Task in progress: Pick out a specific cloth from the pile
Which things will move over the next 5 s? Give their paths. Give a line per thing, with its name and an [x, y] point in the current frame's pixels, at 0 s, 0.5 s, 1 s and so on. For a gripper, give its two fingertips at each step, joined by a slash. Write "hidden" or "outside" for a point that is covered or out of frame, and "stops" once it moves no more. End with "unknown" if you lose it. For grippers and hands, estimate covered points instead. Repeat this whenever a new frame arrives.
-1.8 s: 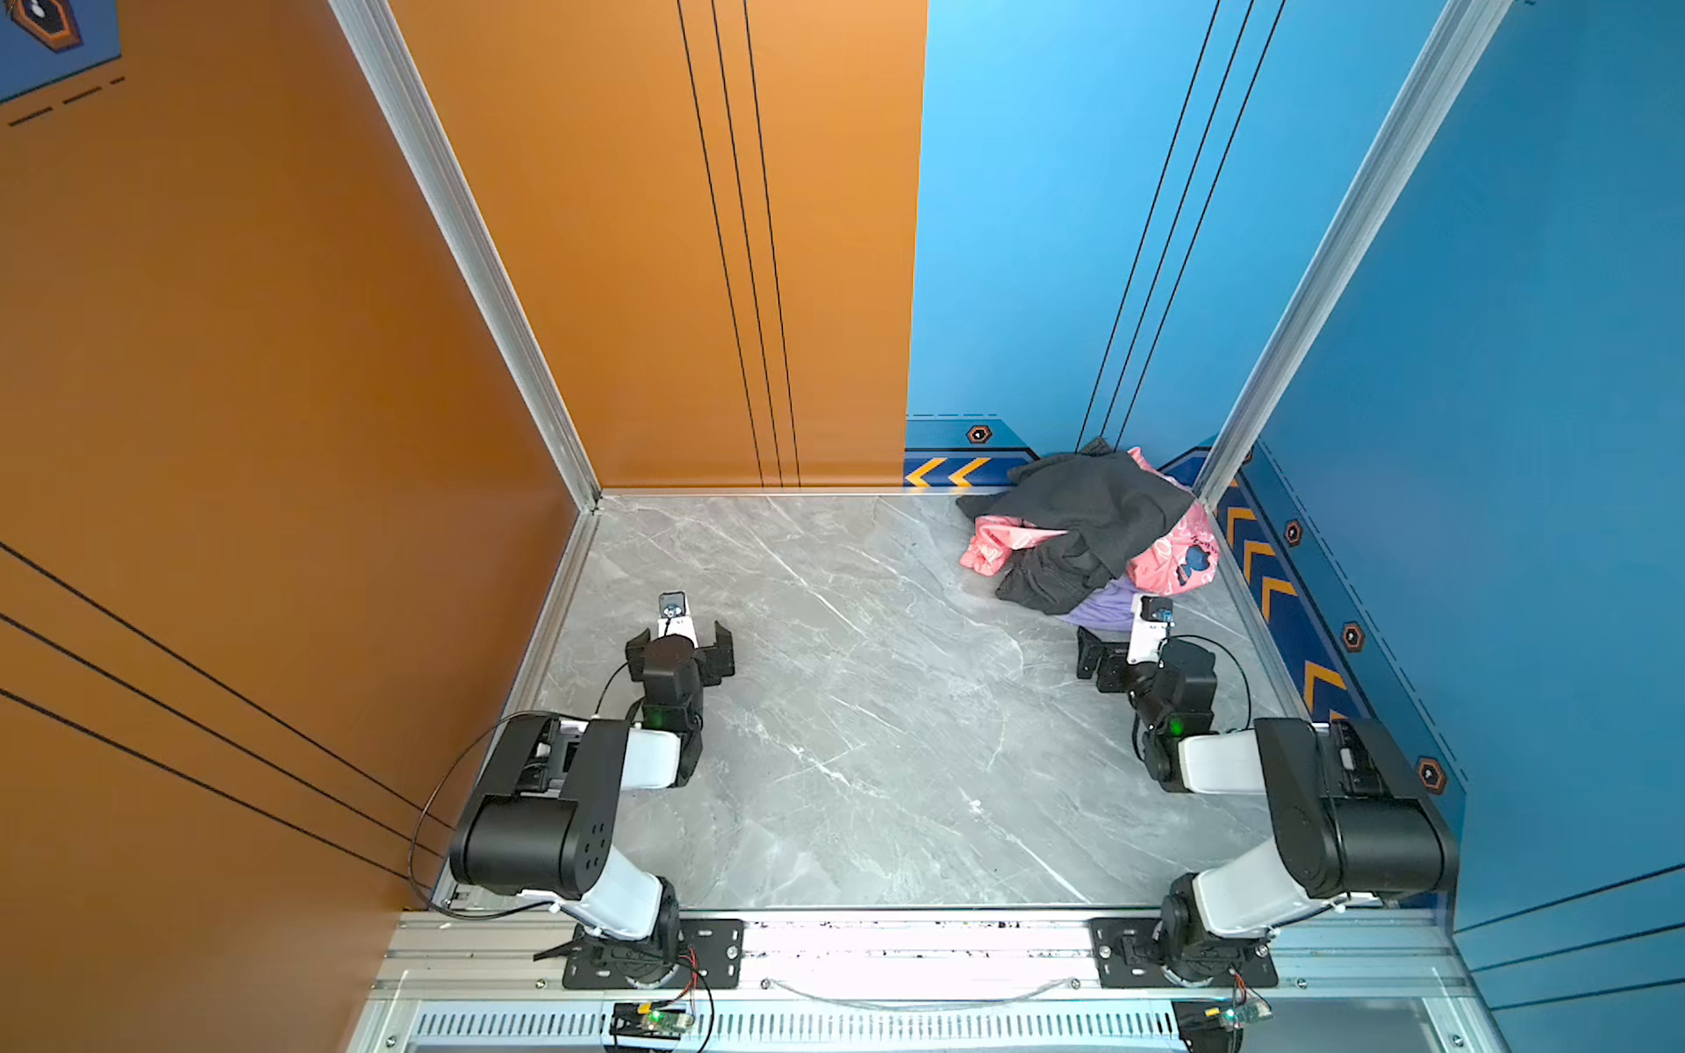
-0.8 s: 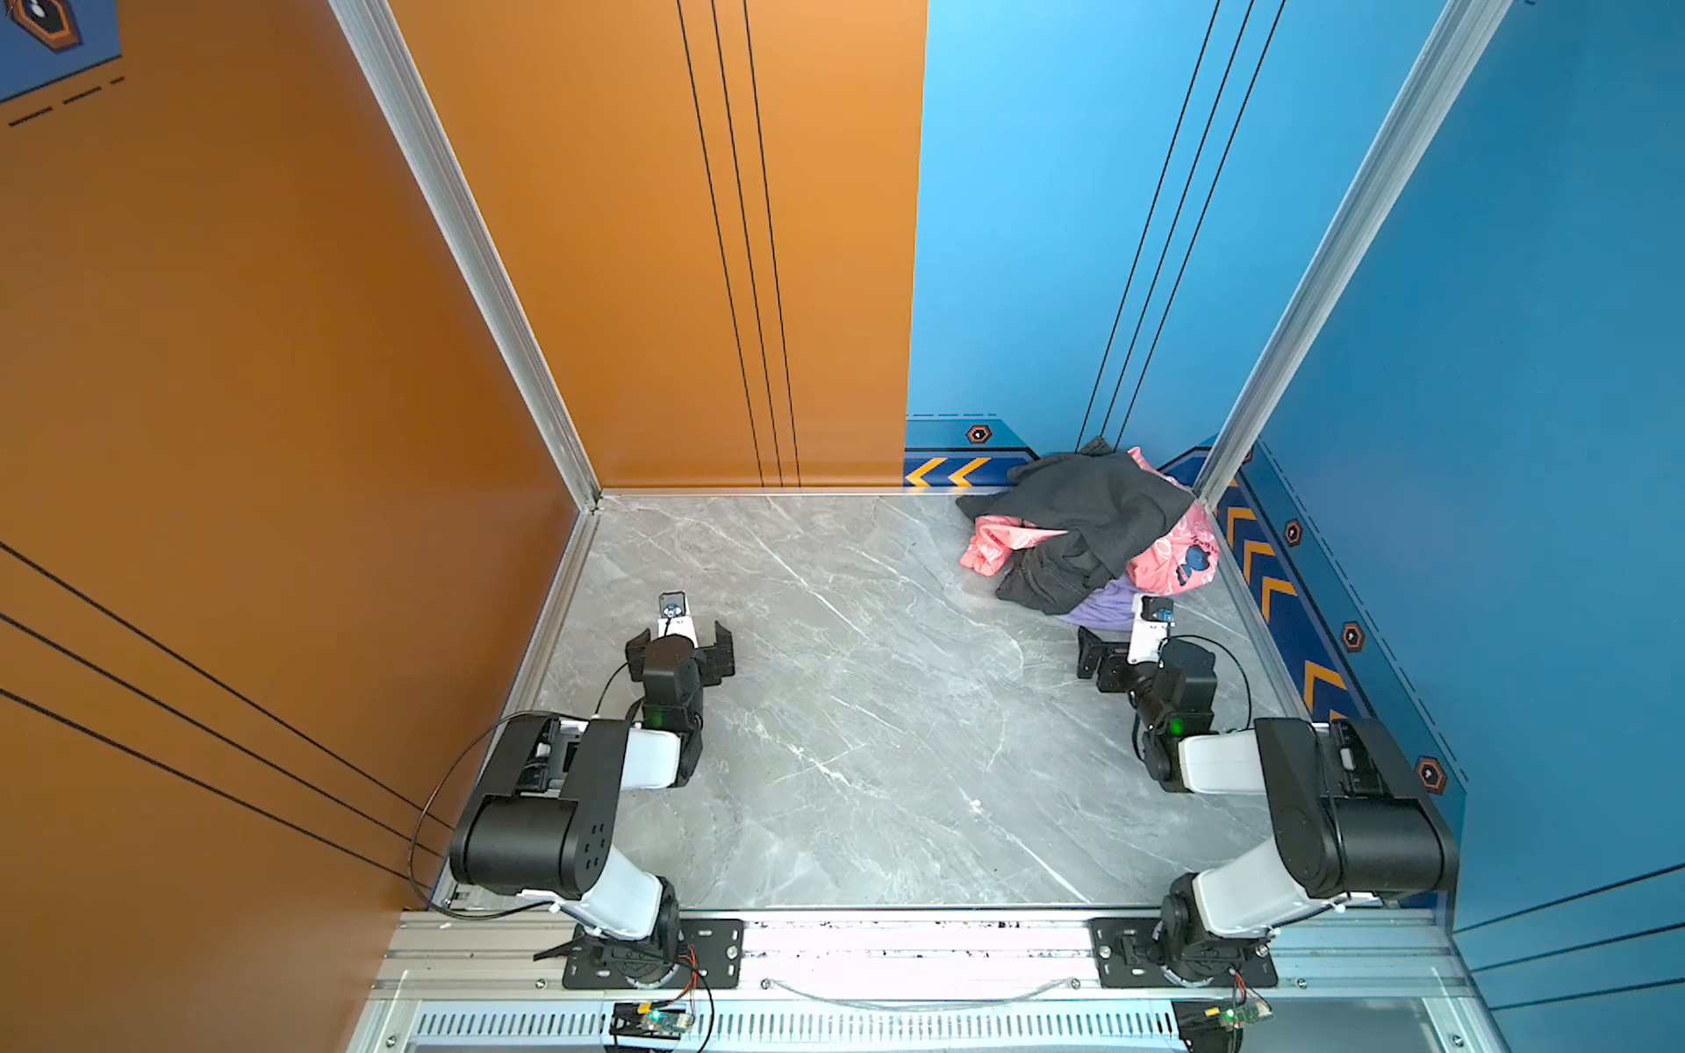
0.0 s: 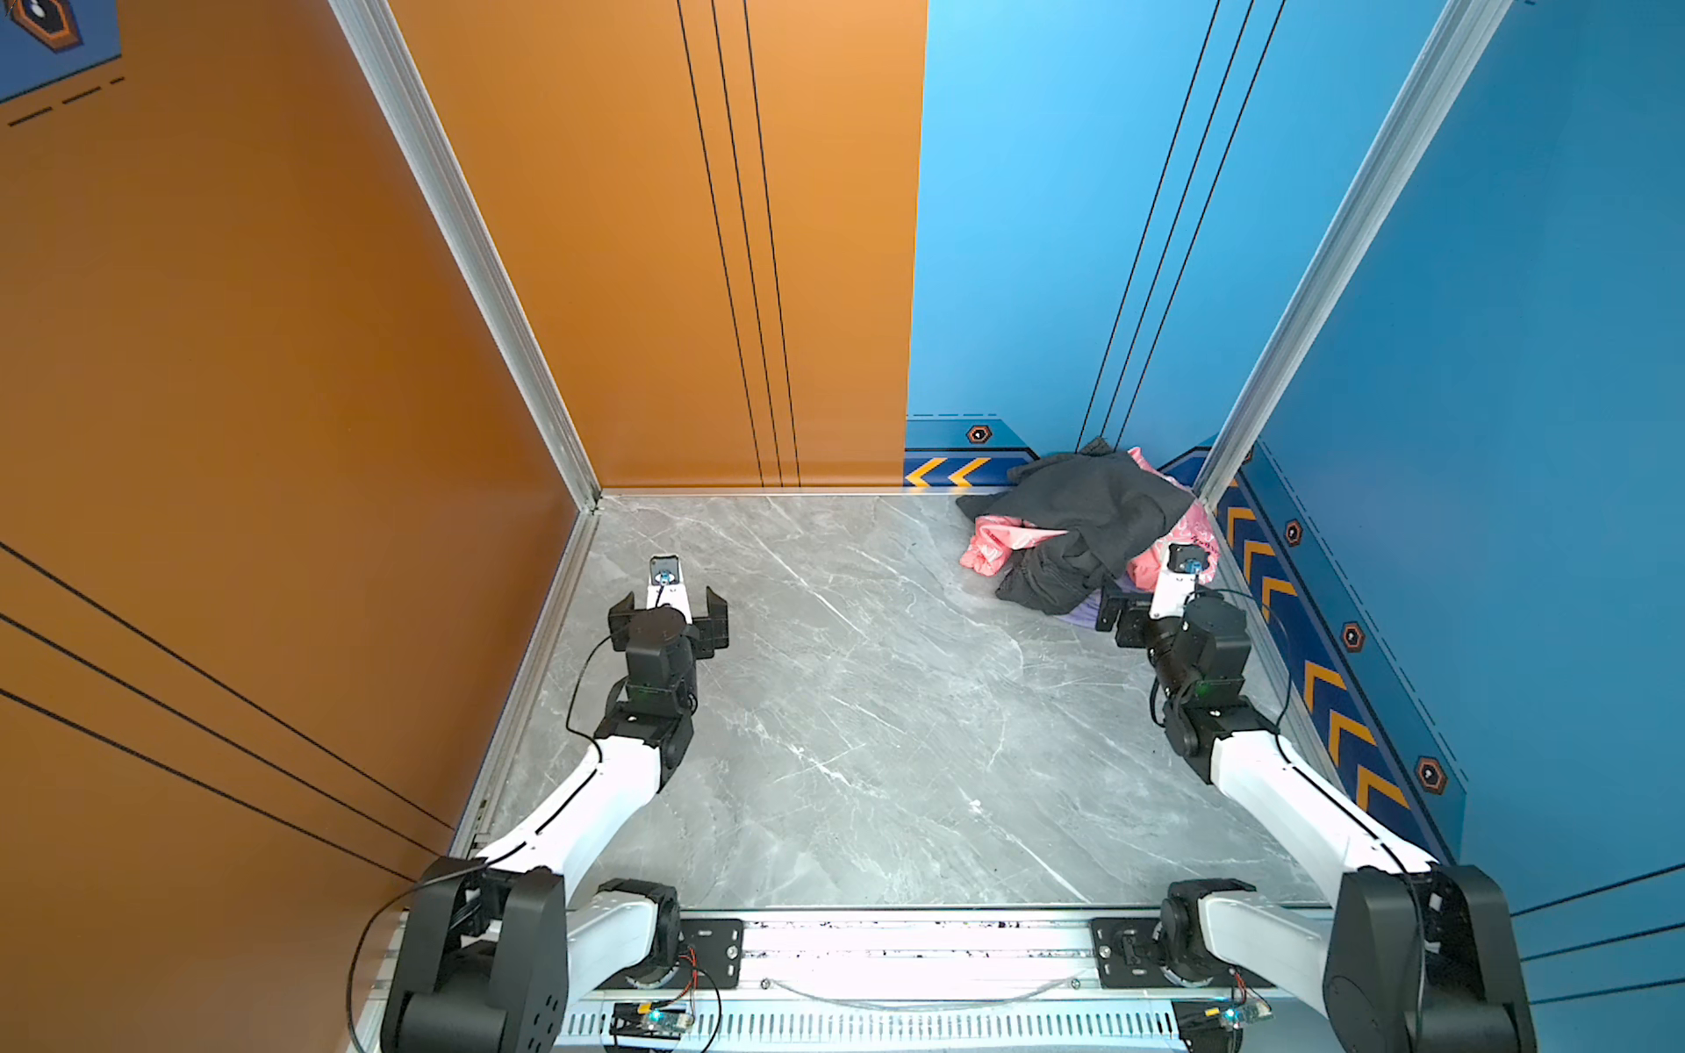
purple cloth: [1114, 579] [1114, 579] [1114, 579] [1114, 579] [1114, 579] [1114, 579] [1114, 579] [1118, 578] [1130, 579] [1144, 579] [1160, 565]
pink patterned cloth: [1122, 540] [1122, 540] [1122, 540] [1122, 540] [1122, 540] [1122, 539] [1122, 538] [1120, 530] [1115, 518] [1107, 511] [1099, 508]
robot's left gripper: [636, 595]/[706, 590] [607, 608]/[676, 590] [649, 599]/[713, 587] [676, 593]/[738, 585] [681, 593]/[743, 587] [685, 593]/[748, 588] [689, 593]/[751, 589] [700, 593]/[762, 589] [705, 591]/[767, 588] stops
robot's right gripper: [1105, 577]/[1176, 580] [1152, 559]/[1226, 575] [1135, 585]/[1184, 621] [1123, 611]/[1136, 636] [1119, 622]/[1128, 642] [1117, 609]/[1123, 625] [1119, 618]/[1119, 619] [1132, 568]/[1132, 569] [1158, 545]/[1159, 546] [1192, 502]/[1192, 503] [1225, 442]/[1226, 444]

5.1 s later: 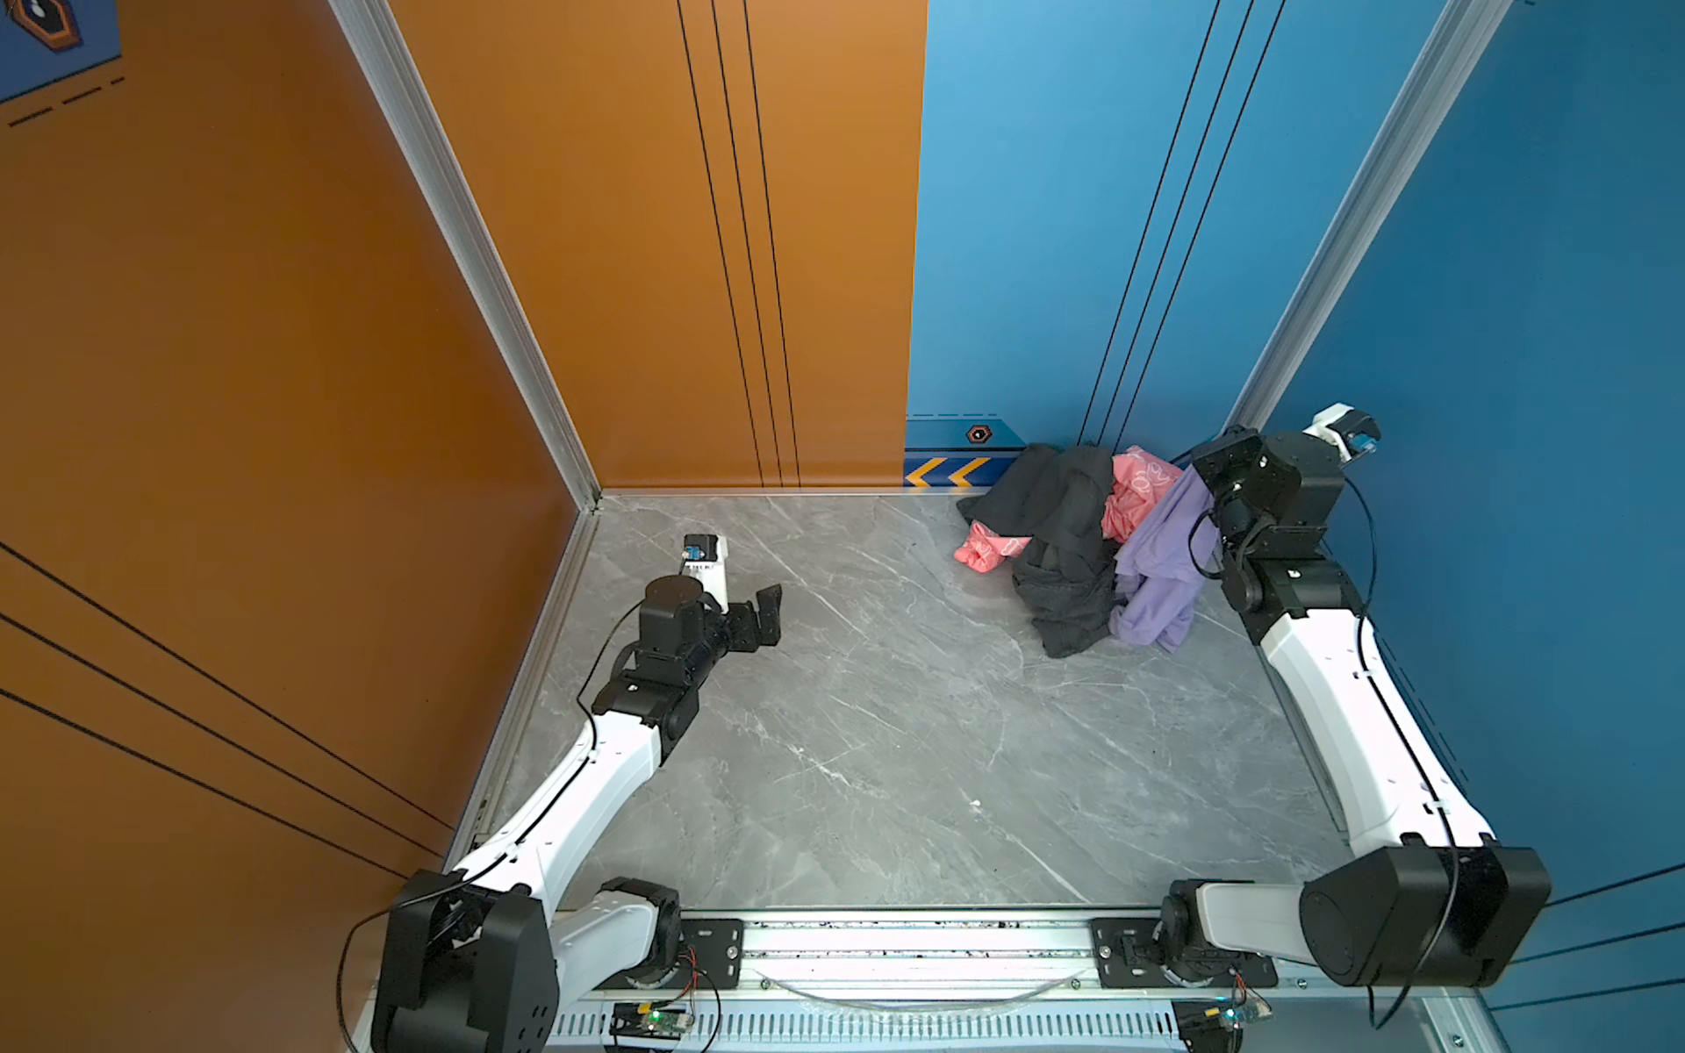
purple cloth: [1164, 561] [1190, 553] [1100, 516] [1024, 597] [1008, 611] [1008, 611] [1008, 611] [1008, 611] [1008, 607] [1013, 598] [1021, 576]
robot's left gripper: [717, 586]/[779, 588] [721, 586]/[783, 589] [727, 587]/[789, 591] [731, 584]/[794, 590] [733, 584]/[795, 590] [734, 586]/[796, 592] [737, 585]/[799, 592] [738, 585]/[799, 592] [736, 584]/[797, 590] [732, 580]/[794, 587] [741, 559]/[802, 568]
robot's right gripper: [1233, 429]/[1234, 430] [1276, 340]/[1277, 341] [1089, 321]/[1090, 321] [869, 538]/[902, 522] [946, 521]/[990, 498] [1109, 548]/[1157, 567] [1161, 638]/[1180, 681] [1142, 642]/[1151, 680] [1129, 656]/[1132, 665] [1176, 606]/[1176, 607] [1170, 497]/[1171, 498]

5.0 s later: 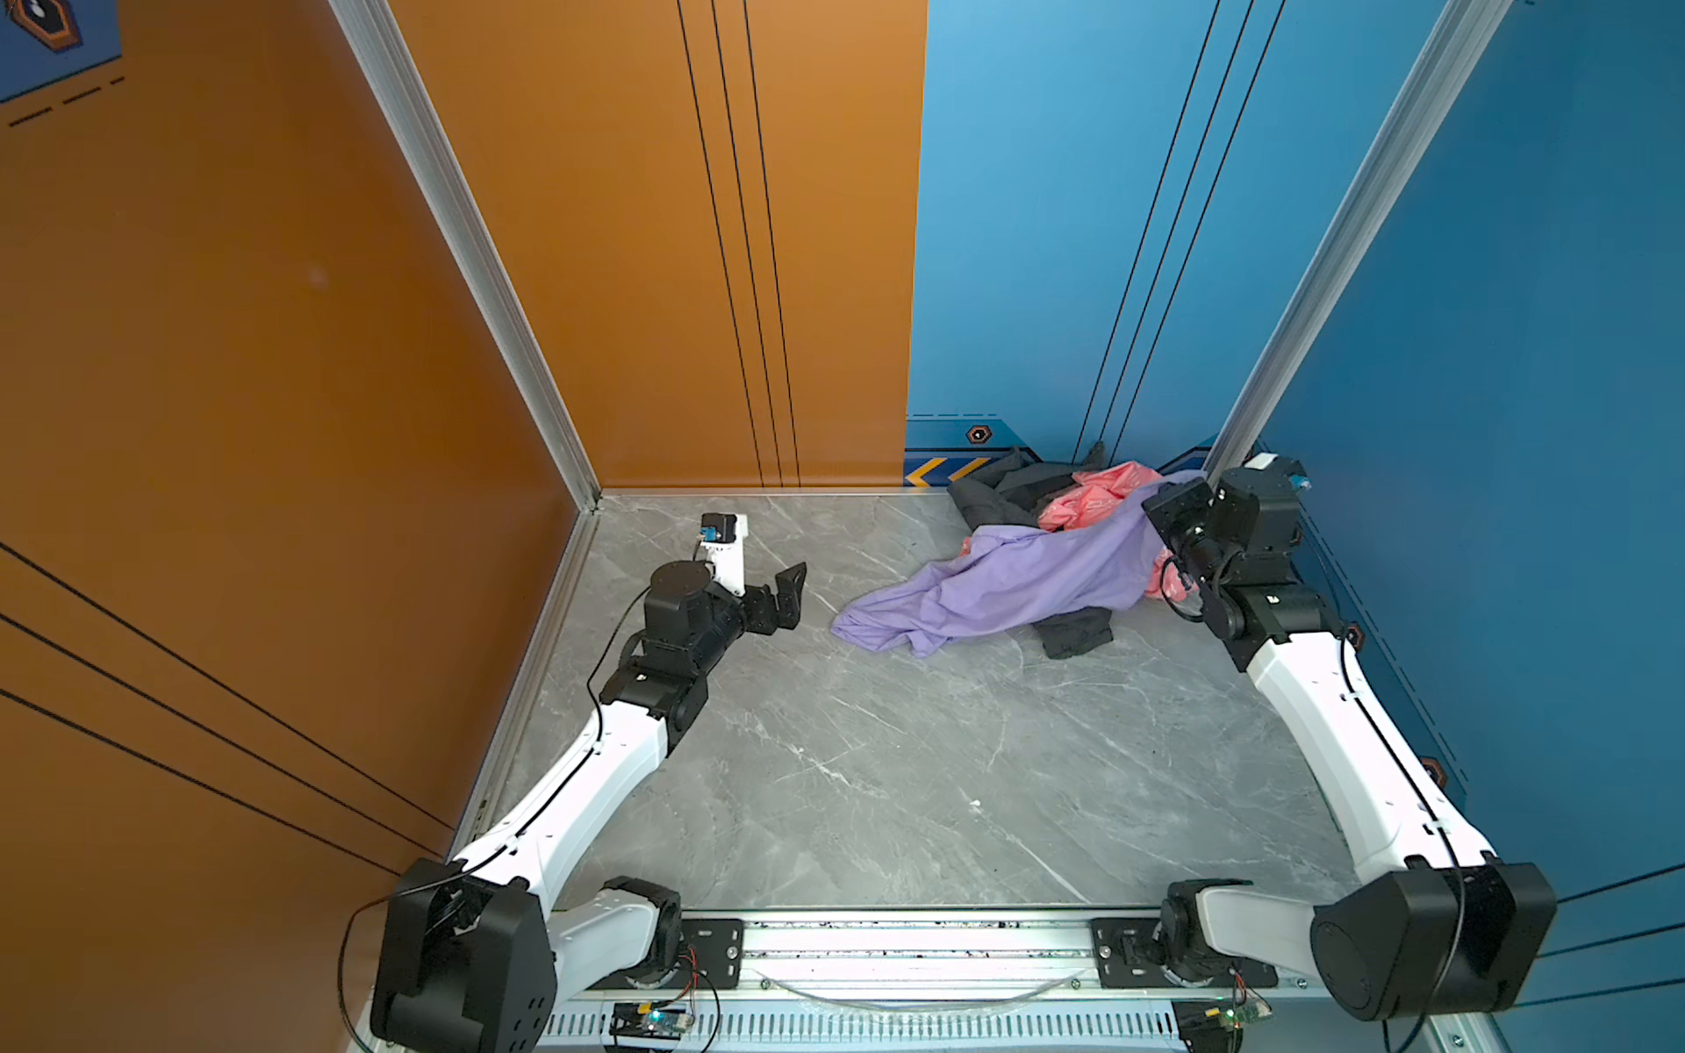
purple cloth: [1021, 574] [990, 550] [927, 571] [915, 575] [895, 566] [777, 532] [724, 471] [763, 558] [756, 569] [750, 579] [750, 584]
robot's left gripper: [742, 557]/[804, 566] [786, 523]/[845, 544] [846, 519]/[895, 550] [875, 500]/[897, 512] [831, 479]/[834, 480] [740, 367]/[743, 367] [709, 305]/[711, 305] [718, 536]/[720, 536] [710, 615]/[712, 614] [681, 661]/[725, 640] [648, 578]/[712, 556]
robot's right gripper: [1165, 489]/[1166, 490] [1005, 433]/[1007, 433] [880, 480]/[881, 480] [856, 487]/[856, 487] [854, 479]/[878, 482] [887, 459]/[922, 465] [902, 441]/[937, 449] [895, 446]/[930, 454] [881, 461]/[916, 469] [883, 484]/[918, 492] [883, 486]/[923, 494]

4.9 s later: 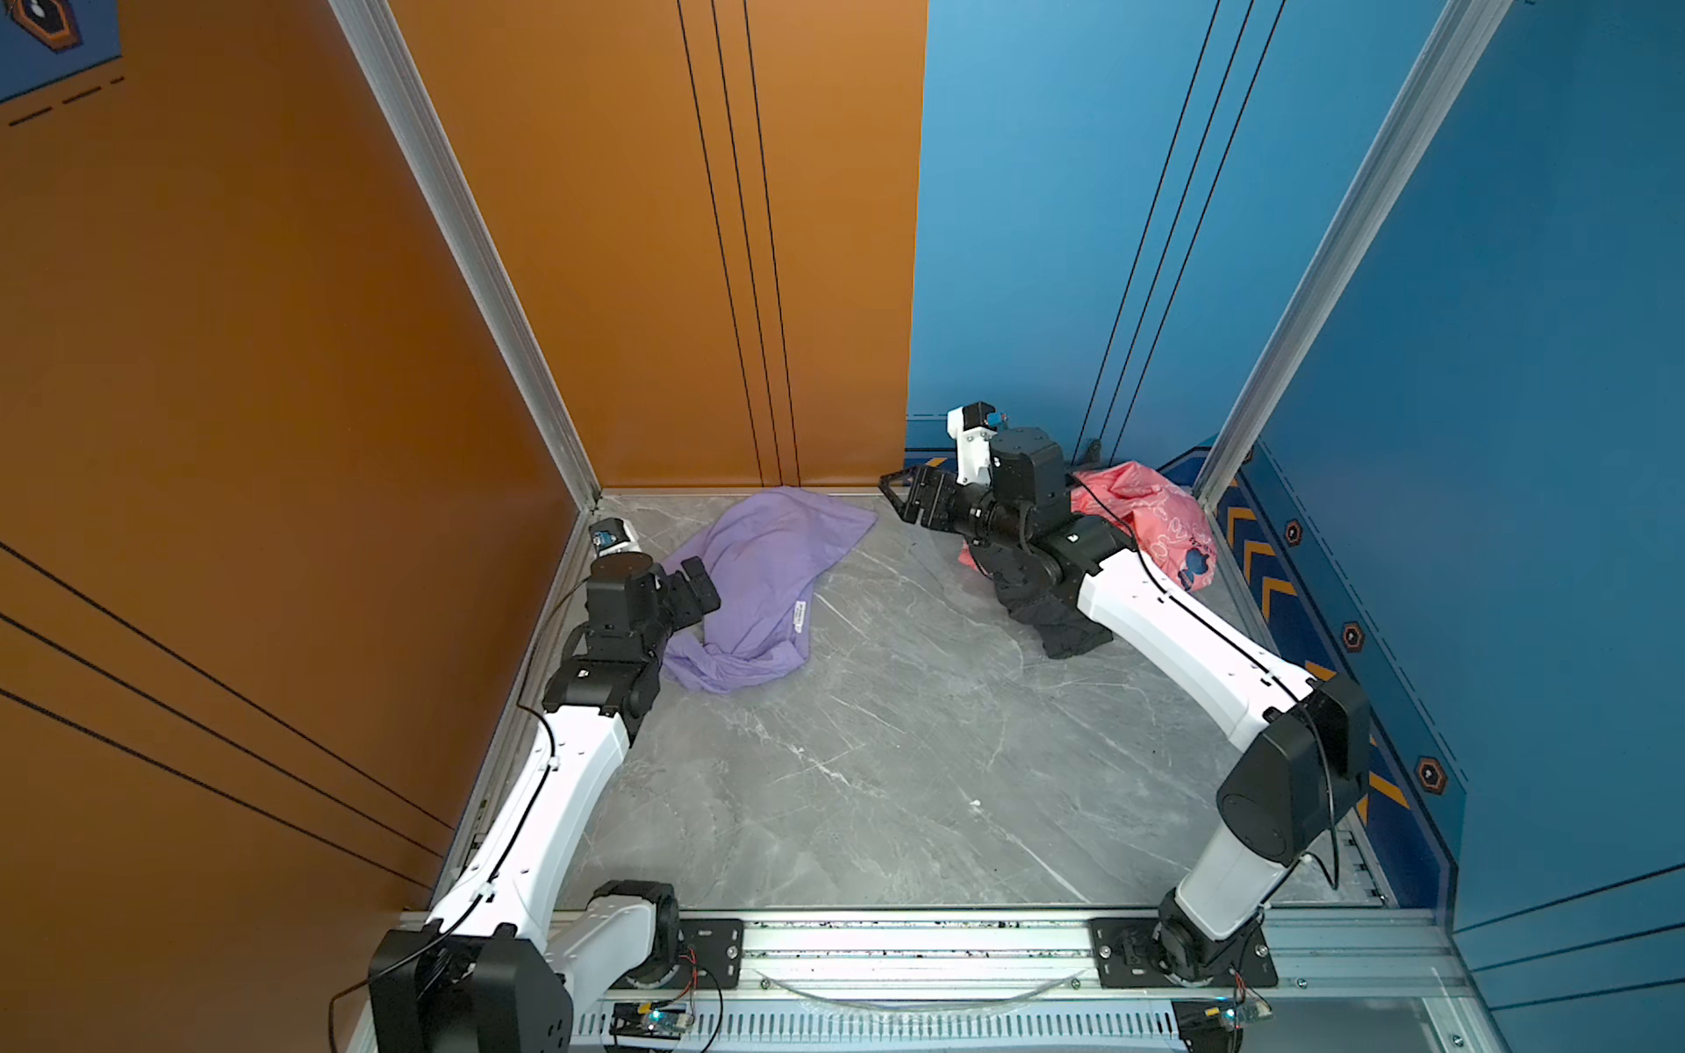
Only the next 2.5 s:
robot's left gripper: [636, 587]/[700, 562] [659, 583]/[728, 576] [630, 640]/[695, 629] [654, 640]/[715, 634] [664, 628]/[724, 626] [664, 627]/[725, 625]
robot's right gripper: [882, 482]/[920, 490] [987, 497]/[1043, 506] [1111, 623]/[1178, 641] [1131, 655]/[1200, 671] [1096, 643]/[1160, 652] [1087, 628]/[1150, 632]

